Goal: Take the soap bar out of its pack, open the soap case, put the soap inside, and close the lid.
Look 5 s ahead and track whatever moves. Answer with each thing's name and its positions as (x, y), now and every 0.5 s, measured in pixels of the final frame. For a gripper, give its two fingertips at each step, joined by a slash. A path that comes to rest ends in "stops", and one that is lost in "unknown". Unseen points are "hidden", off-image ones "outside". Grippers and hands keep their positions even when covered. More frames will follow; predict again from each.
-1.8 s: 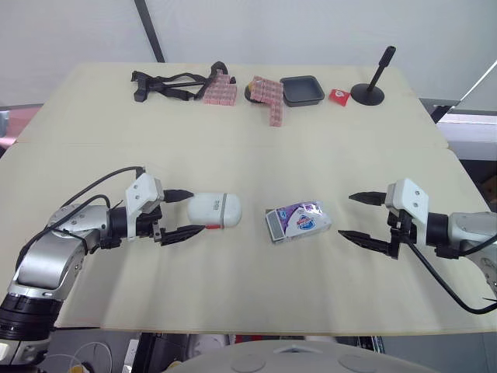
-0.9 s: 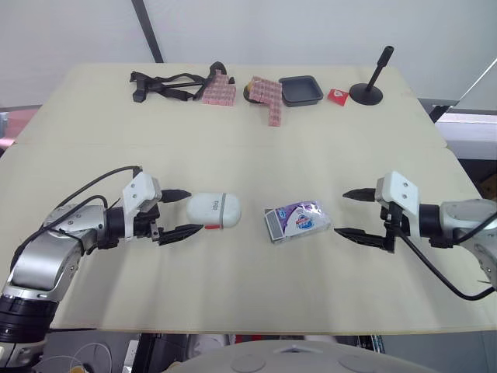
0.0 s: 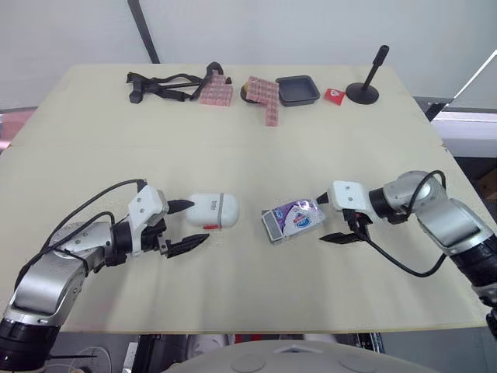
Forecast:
purple and white soap pack: (294, 220) (290, 222) (287, 224) (287, 225) (287, 225) (294, 225) (306, 225) (317, 225) (328, 216) (334, 217) (335, 218)
right gripper: (316, 201)/(319, 239) (315, 208)/(322, 247) (313, 212)/(323, 252) (307, 208)/(316, 247) (301, 203)/(309, 241) (307, 202)/(313, 238) (319, 204)/(324, 237) (332, 206)/(336, 236) (347, 198)/(348, 227) (357, 203)/(361, 231) (354, 200)/(357, 231)

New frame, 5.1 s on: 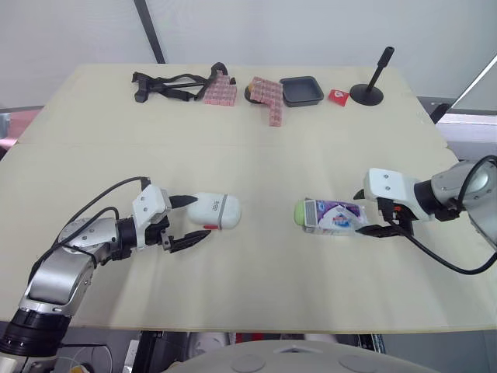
purple and white soap pack: (335, 218) (337, 218) (337, 217) (344, 211) (356, 219) (377, 225) (398, 184) (405, 178) (399, 183) (389, 179) (394, 183)
green soap bar: (318, 215) (318, 216) (319, 215) (326, 209) (326, 217) (326, 224) (326, 225) (330, 225) (330, 225) (324, 223) (328, 225)
left gripper: (198, 199)/(212, 231) (198, 200)/(212, 232) (198, 200)/(212, 232) (197, 200)/(211, 231) (197, 198)/(211, 230) (197, 197)/(211, 229) (201, 196)/(214, 227) (203, 193)/(215, 225) (202, 192)/(213, 223) (193, 190)/(205, 221) (198, 189)/(203, 222)
right gripper: (353, 198)/(355, 231) (351, 201)/(352, 235) (354, 205)/(351, 230) (365, 200)/(361, 224) (381, 210)/(377, 229) (405, 220)/(402, 236) (414, 188)/(409, 200) (404, 177)/(399, 185) (399, 172)/(393, 183) (336, 188)/(333, 231) (311, 178)/(304, 217)

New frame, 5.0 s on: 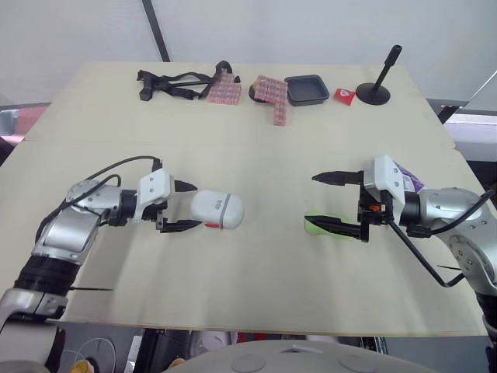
white soap case body: (210, 208) (217, 211) (216, 211) (212, 212) (210, 216) (219, 219) (234, 218) (242, 226) (245, 229) (238, 230) (231, 225)
white soap case lid: (235, 211) (241, 212) (241, 213) (239, 213) (239, 215) (249, 218) (264, 217) (274, 226) (278, 230) (270, 230) (262, 225)
left gripper: (198, 189)/(203, 222) (213, 192)/(211, 228) (218, 194)/(214, 229) (216, 195)/(212, 229) (214, 198)/(212, 234) (222, 200)/(221, 239) (235, 198)/(235, 238) (244, 204)/(243, 246) (248, 206)/(247, 250) (240, 208)/(240, 250) (232, 205)/(233, 246)
right gripper: (311, 178)/(304, 217) (311, 192)/(304, 232) (312, 194)/(304, 234) (310, 190)/(301, 220) (294, 196)/(286, 209) (265, 210)/(264, 215) (250, 207)/(255, 219) (260, 216)/(263, 228) (264, 220)/(267, 230) (259, 220)/(262, 229) (257, 216)/(260, 227)

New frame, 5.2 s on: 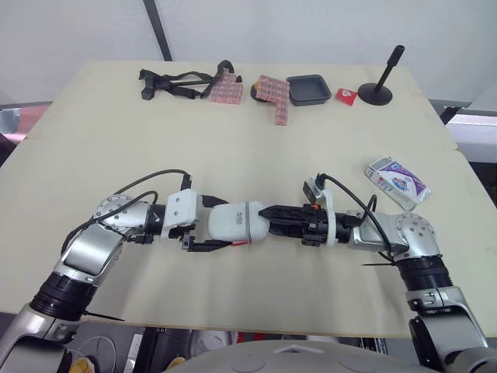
purple and white soap pack: (399, 183) (399, 183) (399, 183) (401, 184) (410, 190) (413, 192) (410, 191) (411, 191) (408, 187) stops
white soap case body: (229, 222) (229, 220) (229, 222) (226, 222) (224, 215) (225, 212) (227, 212) (229, 213) (229, 210) (230, 208) (248, 210)
white soap case lid: (259, 221) (259, 218) (267, 218) (291, 208) (360, 186) (401, 195) (406, 232) (408, 240) (405, 236) (402, 233) hidden
grey slotted soap tray: hidden hidden (235, 222) (232, 222) (230, 216) (231, 212) (233, 213) (235, 214) (234, 211) (236, 209) (254, 211)
left gripper: (230, 203)/(232, 243) (229, 201)/(232, 241) (228, 202)/(231, 243) (225, 203)/(227, 243) (224, 198)/(224, 235) (225, 195)/(225, 230) (227, 195)/(228, 231) (229, 196)/(230, 232) (229, 192)/(228, 229) (229, 190)/(228, 227) (246, 191)/(246, 228)
right gripper: (258, 213)/(261, 226) (257, 214)/(260, 225) (266, 214)/(269, 225) (289, 205)/(292, 214) (355, 185)/(358, 190) (392, 194)/(395, 197) (392, 229)/(395, 232) (375, 237)/(382, 237) (341, 181)/(333, 210) (325, 194)/(320, 236) (323, 198)/(318, 240)

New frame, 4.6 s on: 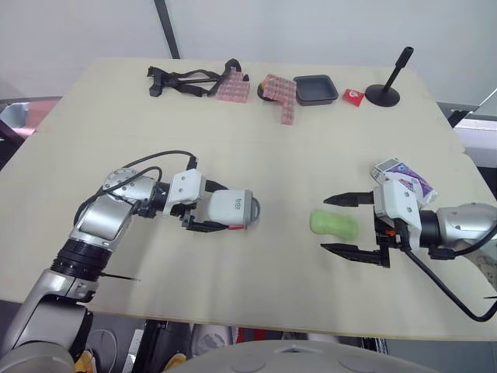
white soap case body: (230, 207) (252, 210) (269, 213) (265, 215) (254, 214) (235, 209) (222, 206) (214, 206) stops
grey slotted soap tray: (236, 208) (258, 211) (276, 214) (275, 218) (275, 219) (274, 216) (274, 215) (273, 215) (273, 215) (271, 215) (269, 215)
left gripper: (229, 190)/(228, 227) (250, 192)/(250, 228) (266, 194)/(267, 230) (263, 197)/(262, 231) (252, 196)/(250, 230) (235, 190)/(232, 225) (223, 188)/(220, 223) (215, 189)/(213, 223) (213, 190)/(210, 226) (202, 180)/(198, 216) (212, 170)/(215, 208)
right gripper: (323, 201)/(320, 245) (323, 197)/(317, 239) (322, 194)/(314, 234) (321, 198)/(313, 237) (319, 200)/(312, 240) (318, 201)/(312, 241) (317, 202)/(311, 242) (317, 202)/(311, 242) (316, 202)/(311, 242) (316, 200)/(311, 240) (321, 197)/(318, 236)

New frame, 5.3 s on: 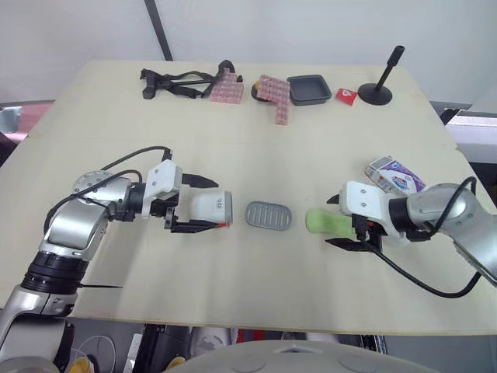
green soap bar: (329, 223) (329, 223) (329, 223) (331, 225) (317, 218) (289, 207) (275, 205) (271, 209) (268, 213) stops
left gripper: (219, 186)/(221, 225) (217, 186)/(220, 225) (218, 188)/(220, 226) (217, 186)/(221, 225) (215, 186)/(217, 224) (205, 185)/(208, 222) (197, 183)/(200, 220) (197, 183)/(200, 219) (198, 182)/(200, 218) (200, 180)/(203, 215) (205, 180)/(206, 214)
right gripper: (326, 202)/(325, 241) (325, 205)/(323, 240) (325, 211)/(323, 235) (327, 214)/(325, 237) (314, 207)/(312, 230) (286, 196)/(285, 219) (273, 193)/(270, 217) (269, 192)/(266, 220) (265, 191)/(262, 224) (294, 178)/(288, 215) (294, 176)/(283, 214)

